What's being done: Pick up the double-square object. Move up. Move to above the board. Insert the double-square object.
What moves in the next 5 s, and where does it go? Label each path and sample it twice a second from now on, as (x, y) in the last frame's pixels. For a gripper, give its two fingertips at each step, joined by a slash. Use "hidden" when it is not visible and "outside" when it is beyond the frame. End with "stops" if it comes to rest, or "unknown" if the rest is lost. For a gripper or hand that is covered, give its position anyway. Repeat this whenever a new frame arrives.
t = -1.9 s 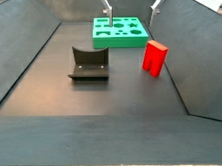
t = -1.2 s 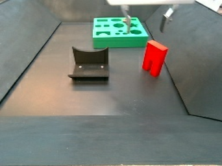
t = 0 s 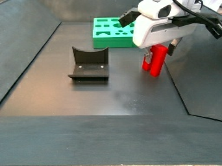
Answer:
red double-square peg: (155, 58) (158, 57) (160, 57) (161, 51) (165, 41) (174, 28) (182, 13) hidden hidden hidden hidden
gripper: (148, 61)/(167, 54) (153, 60)/(162, 57) (153, 60)/(162, 57) (155, 55)/(163, 52) (159, 45)/(168, 42) (167, 32)/(176, 29) (177, 12)/(187, 9) outside outside outside outside

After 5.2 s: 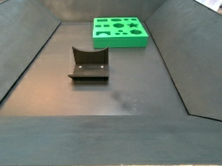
red double-square peg: hidden hidden hidden hidden (115, 1) (110, 5) (107, 8) (105, 11) (103, 13) (102, 13) (102, 14)
gripper: outside outside outside outside outside (108, 2)/(111, 5) (106, 8)/(106, 11) (103, 10)/(104, 13) (102, 13)/(102, 16) stops

